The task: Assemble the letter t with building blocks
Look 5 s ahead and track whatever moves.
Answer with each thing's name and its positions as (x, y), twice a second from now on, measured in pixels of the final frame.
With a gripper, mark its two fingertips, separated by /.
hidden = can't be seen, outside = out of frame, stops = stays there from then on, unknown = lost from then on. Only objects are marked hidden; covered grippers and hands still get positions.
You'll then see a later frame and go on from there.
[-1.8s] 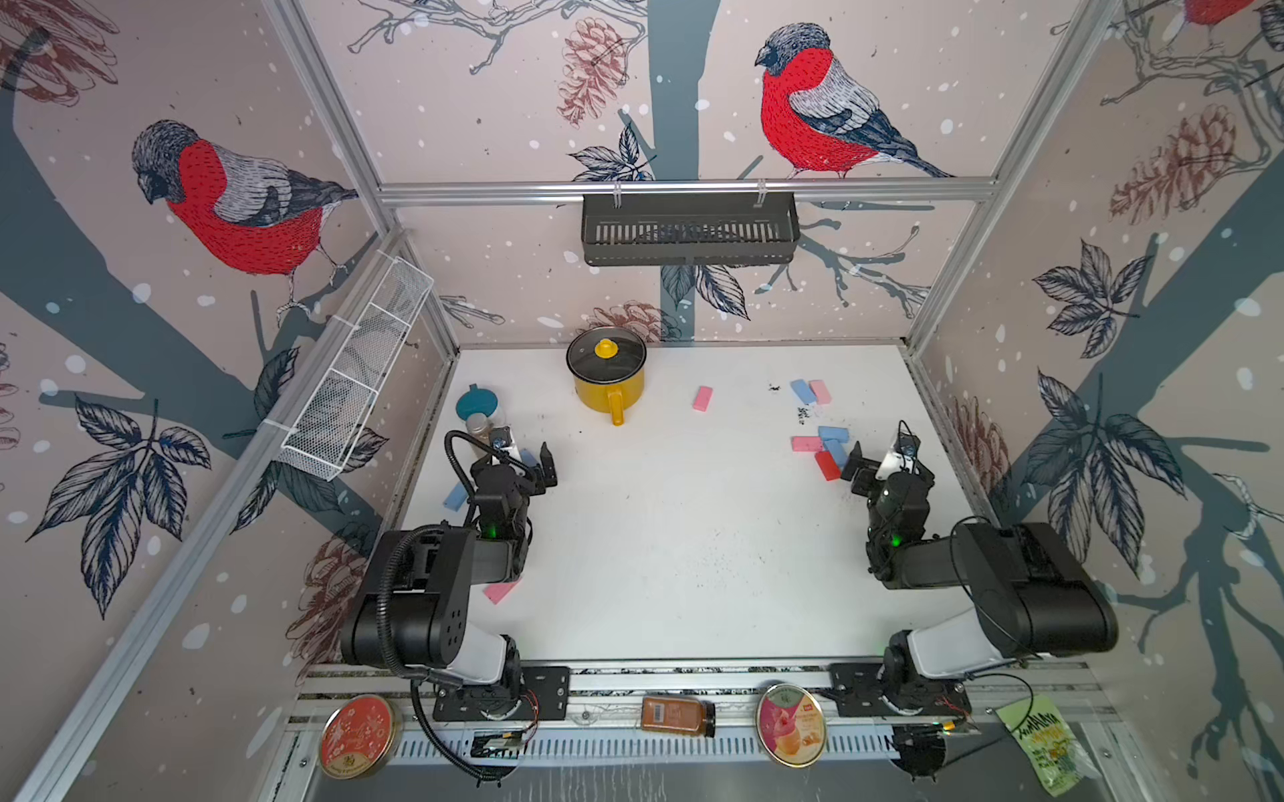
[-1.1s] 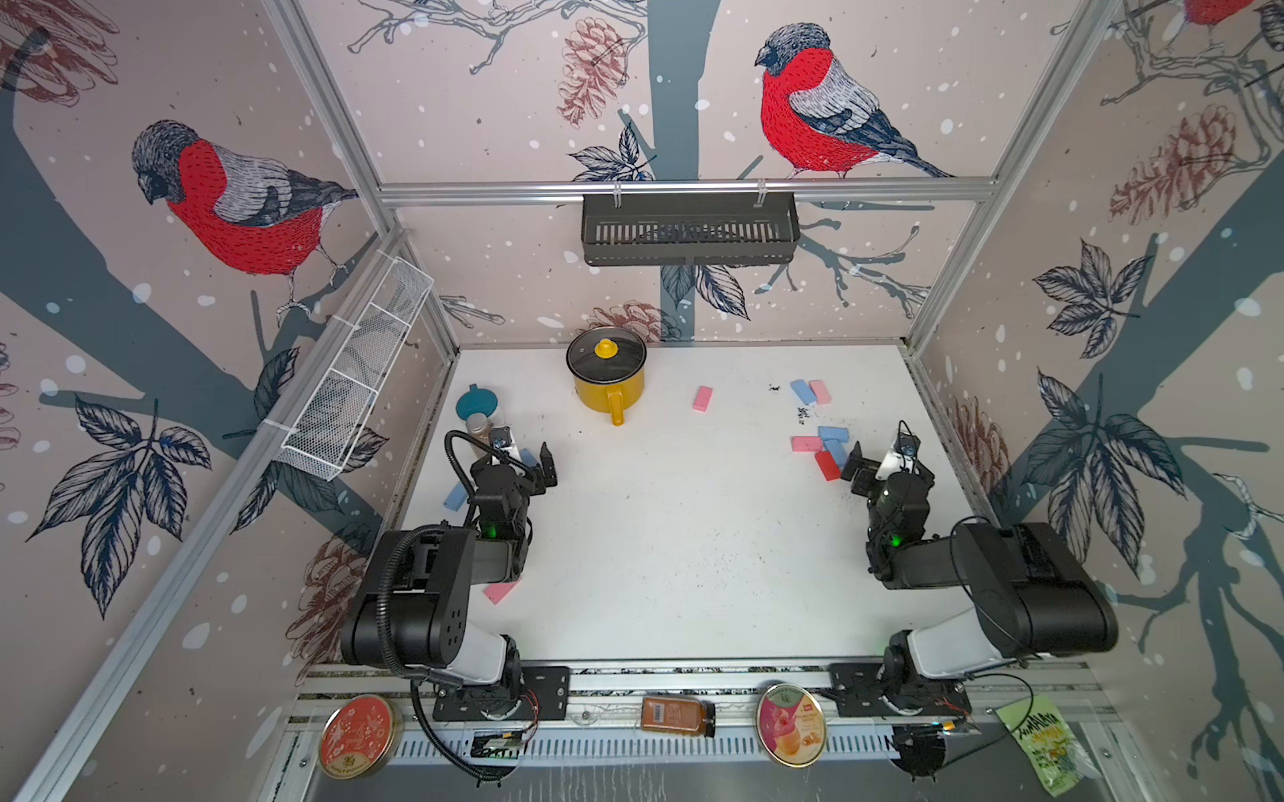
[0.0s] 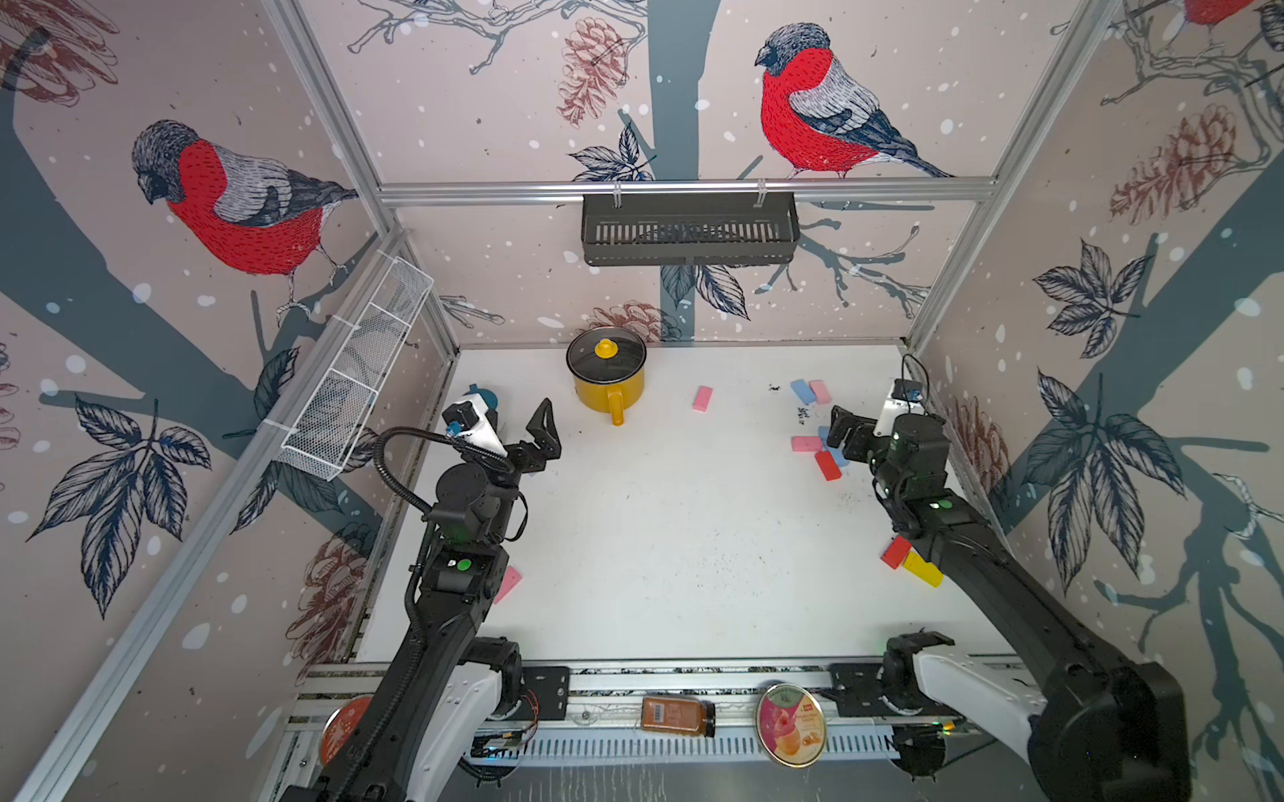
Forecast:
pink block: (502, 583) (502, 583) (502, 583) hidden hidden hidden (515, 571) (522, 563) (526, 559) hidden hidden
robot's left gripper: (496, 410)/(548, 401) (521, 463)/(568, 447) (514, 520)/(549, 485) (511, 591)/(536, 544) (503, 610)/(522, 559) (495, 583)/(514, 543) (505, 559)/(521, 537) (515, 560)/(528, 546) (516, 567)/(531, 553) (524, 561)/(536, 551) (570, 511)/(585, 506)
robot's right gripper: (836, 409)/(888, 420) (810, 437)/(859, 442) (796, 451)/(842, 451) (792, 454)/(836, 451) stops

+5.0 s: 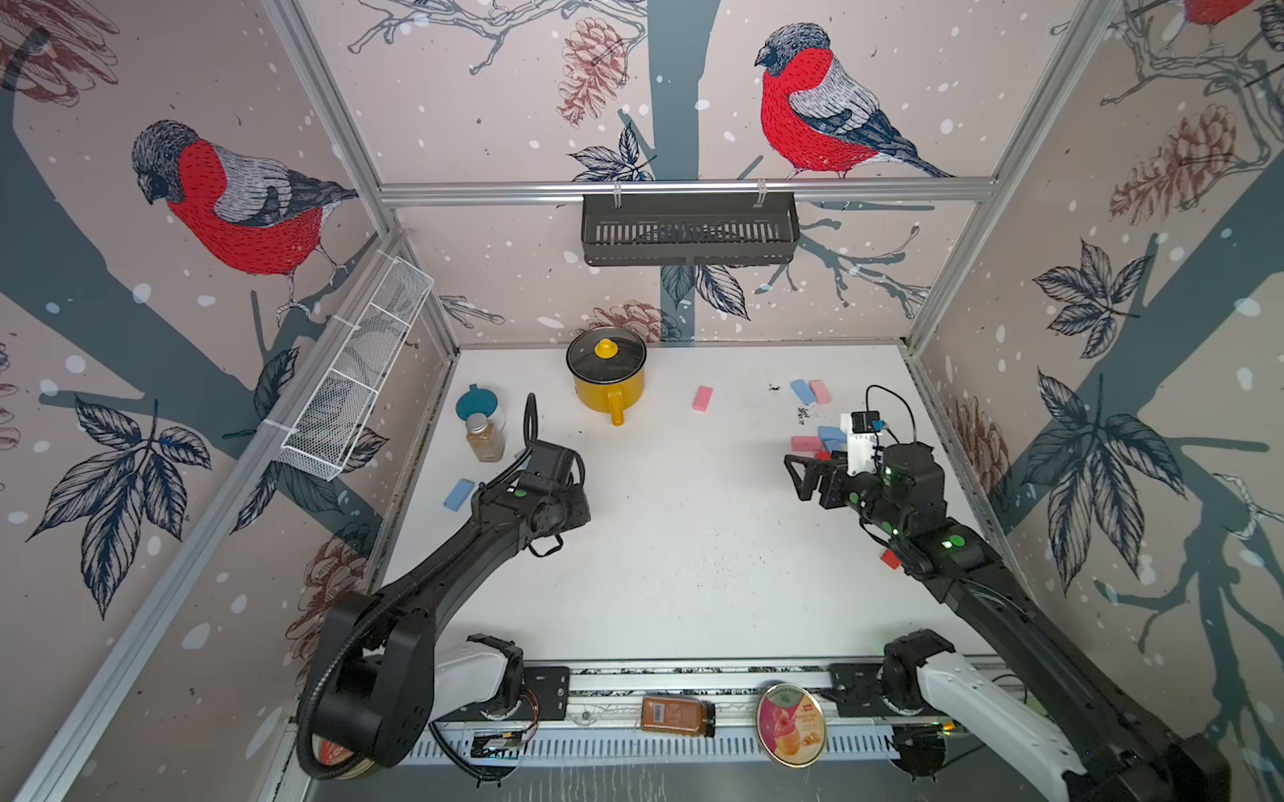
robot's left gripper: (567, 514)/(581, 509) (603, 478)/(617, 477) (607, 477)/(621, 476) (606, 475)/(625, 474) (592, 455)/(623, 450) (528, 472)/(552, 460) (520, 480)/(540, 469) (517, 475)/(538, 463) (516, 466)/(539, 452) (520, 463)/(533, 455) (527, 463)/(541, 458)

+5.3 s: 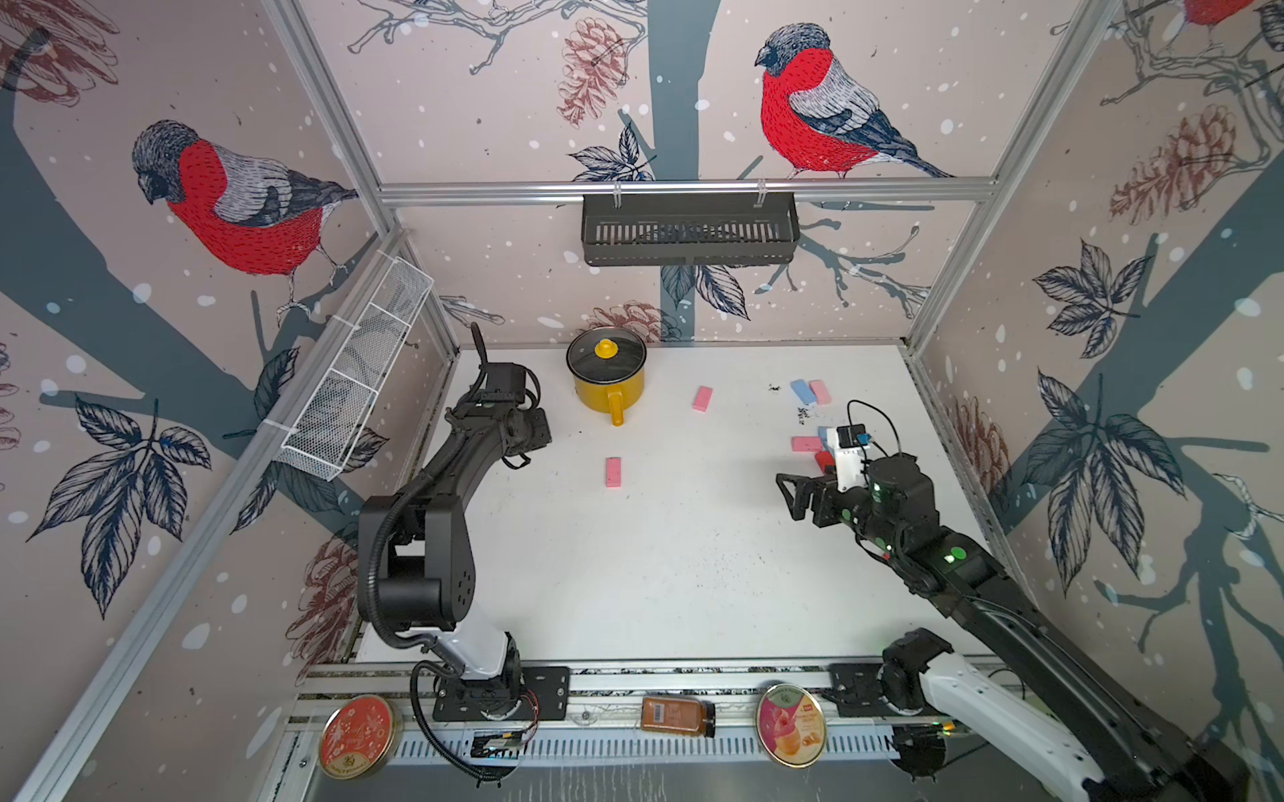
blue block: hidden (554, 425) (565, 439) (572, 462) (577, 479) (583, 479) stops
robot's left gripper: (525, 439)/(540, 435) (541, 425)/(557, 430) (554, 442)/(563, 456) (565, 470)/(566, 485) (572, 477)/(570, 492) (585, 472)/(583, 486) stops

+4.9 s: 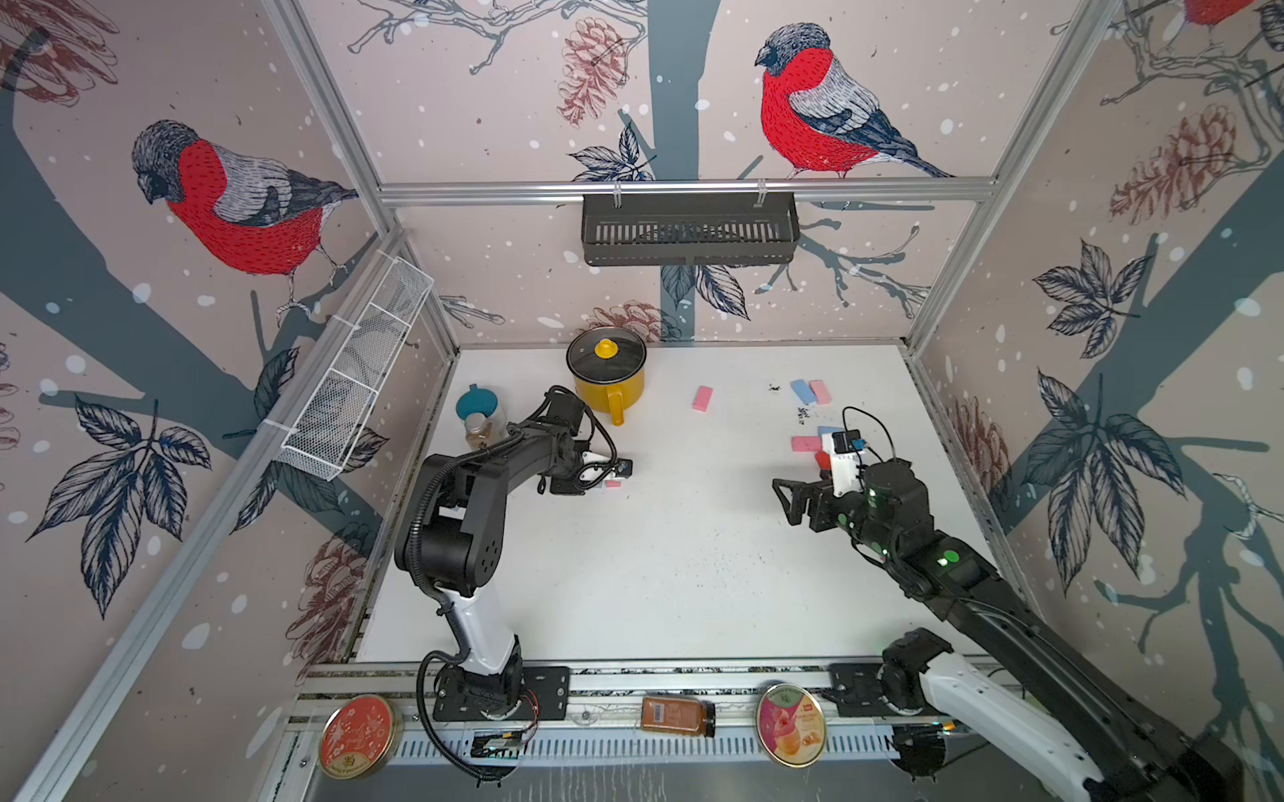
robot's left gripper: (588, 474)/(587, 488) (589, 474)/(588, 488) (592, 473)/(591, 487) (594, 473)/(593, 487) (600, 449)/(597, 495) (595, 436)/(600, 483) (594, 374)/(624, 424) (517, 341)/(583, 373) (531, 371)/(589, 390) (551, 391)/(599, 399) (553, 399)/(605, 408)
robot's right gripper: (775, 482)/(820, 473) (775, 482)/(820, 473) (775, 482)/(820, 473) (775, 482)/(820, 473) (775, 482)/(820, 473) (775, 482)/(820, 473) (777, 478)/(823, 469) (784, 471)/(831, 465) (779, 447)/(828, 446) (727, 387)/(774, 391) (704, 381)/(741, 385)

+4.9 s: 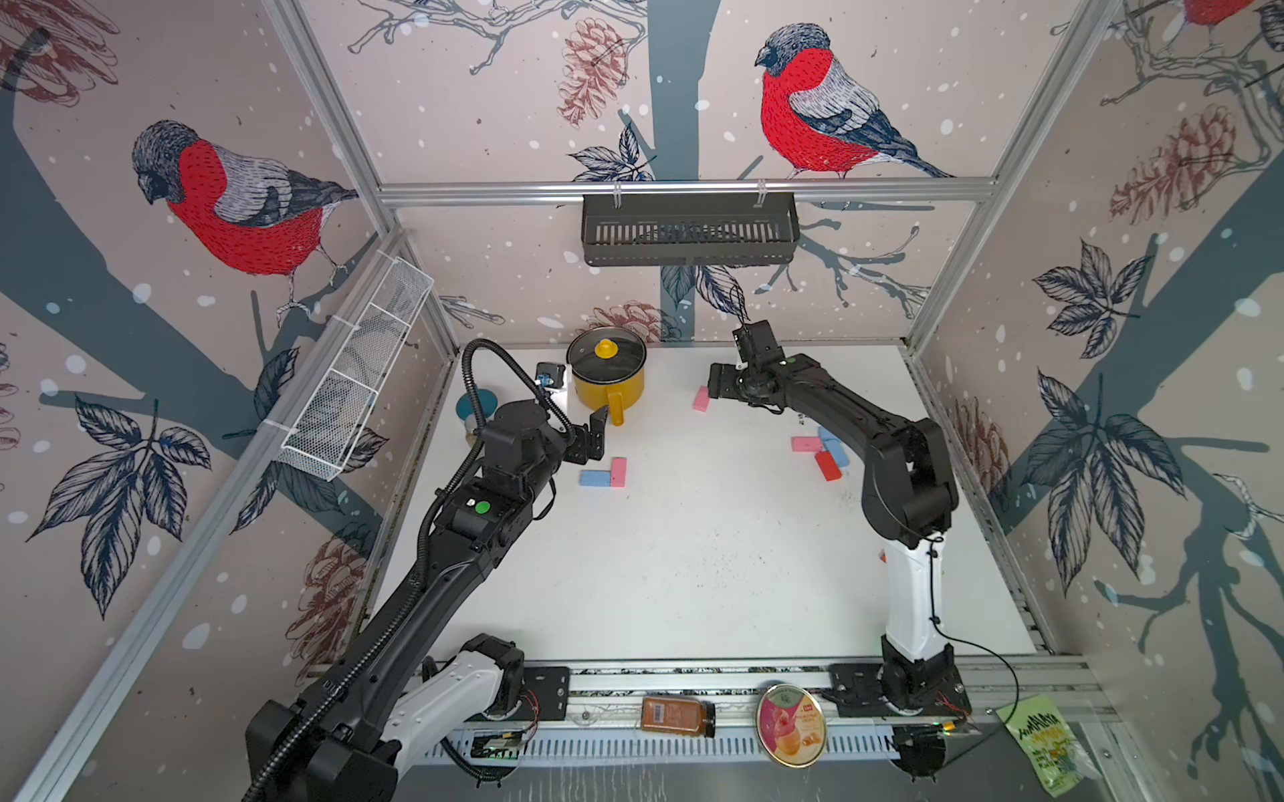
pink block: (702, 397) (702, 397) (702, 397) hidden hidden hidden hidden (741, 439) (719, 459) (690, 481) (670, 487)
robot's left gripper: (554, 398)/(605, 408) (553, 401)/(605, 411) (550, 401)/(602, 411) (551, 402)/(603, 412) (550, 403)/(602, 412) (551, 404)/(603, 414) (566, 390)/(620, 399) (559, 364)/(611, 366) (543, 380)/(596, 380) (531, 382)/(585, 380) (530, 382)/(585, 381)
robot's right gripper: (708, 383)/(746, 387) (697, 384)/(730, 387) (691, 392)/(721, 394) (694, 400)/(717, 400) (699, 399)/(716, 398) (709, 402)/(719, 401) (738, 432)/(749, 427) (742, 446)/(752, 438) (721, 466)/(728, 455) (694, 490)/(698, 477) (677, 497)/(678, 483)

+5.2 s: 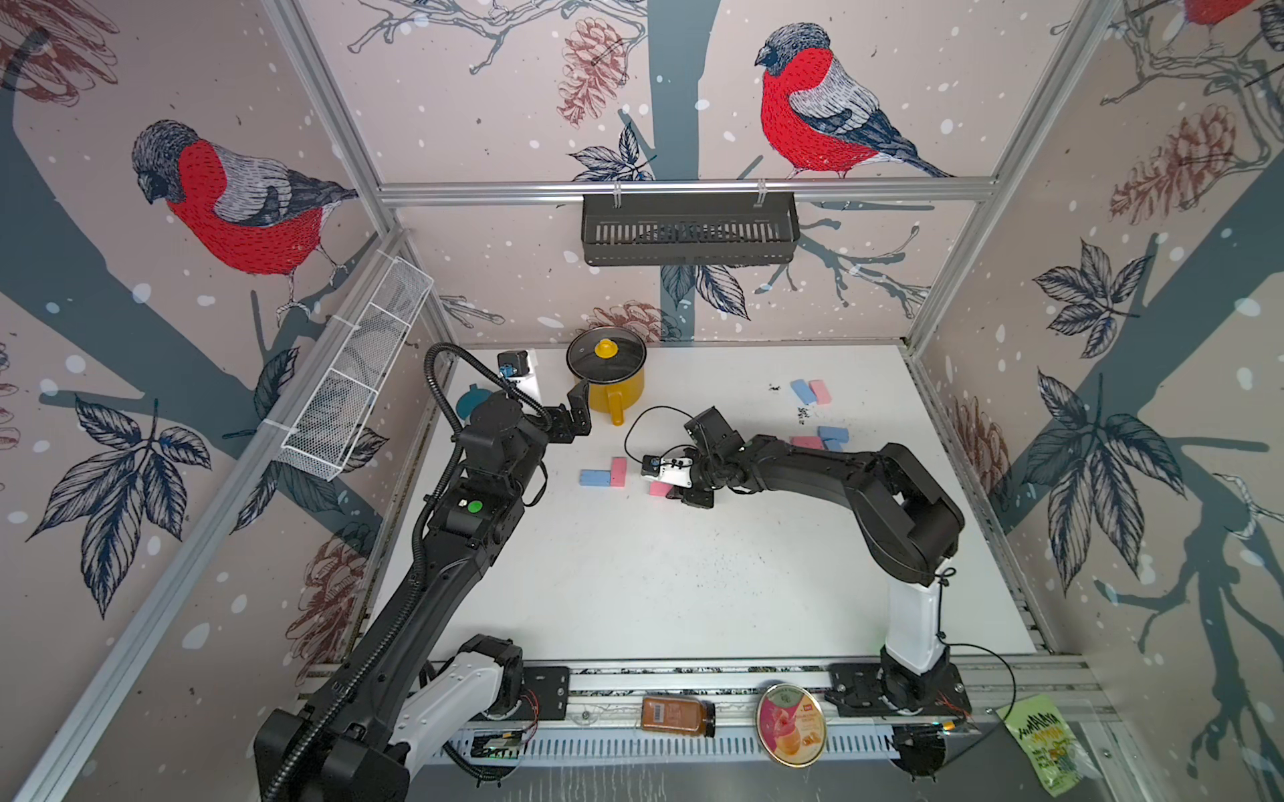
pink block: (662, 489) (654, 485) (645, 482) stops
robot's left gripper: (530, 382)/(585, 381) (532, 382)/(586, 382) (533, 382)/(588, 382) (534, 382)/(588, 383) (534, 383)/(588, 383) (535, 383)/(589, 383) (535, 383)/(590, 383) (533, 381)/(588, 382) (529, 383)/(585, 384) (545, 380)/(599, 392) (573, 384)/(624, 409)
robot's right gripper: (668, 495)/(669, 482) (655, 494)/(655, 481) (647, 489)/(647, 477) (642, 487)/(642, 475) (641, 487)/(641, 474) (639, 488)/(639, 472) (638, 490)/(640, 464) (651, 507)/(655, 463) (665, 468)/(683, 421) (747, 408)/(792, 383) (833, 416)/(879, 427)

